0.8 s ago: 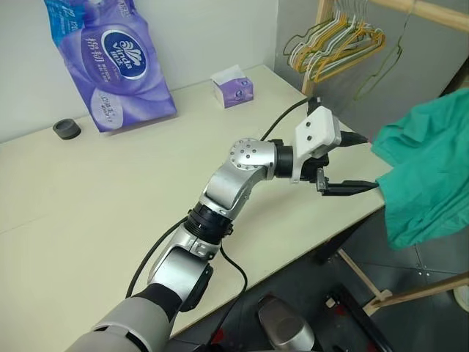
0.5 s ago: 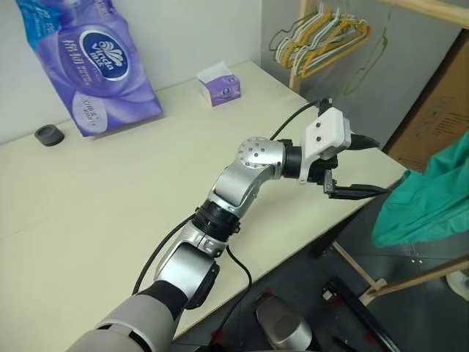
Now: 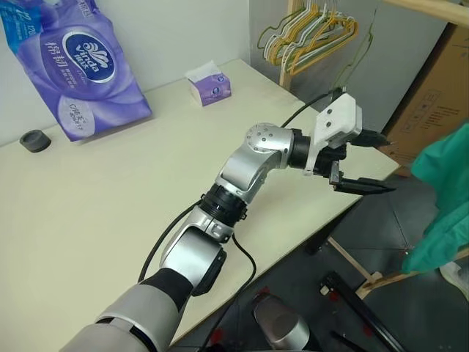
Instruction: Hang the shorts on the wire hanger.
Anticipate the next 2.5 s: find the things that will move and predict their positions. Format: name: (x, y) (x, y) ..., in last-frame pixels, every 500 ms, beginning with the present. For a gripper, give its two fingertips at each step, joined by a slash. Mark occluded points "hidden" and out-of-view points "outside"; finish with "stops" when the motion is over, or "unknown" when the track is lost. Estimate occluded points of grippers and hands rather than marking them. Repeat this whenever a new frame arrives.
green shorts: (449, 197) (435, 189) (436, 209) (430, 214) (432, 214) (443, 265)
left gripper: (392, 143)/(396, 189) (396, 144)/(400, 190) (400, 147)/(402, 193) (388, 143)/(391, 187) (294, 137)/(312, 168) (154, 152)/(196, 161)

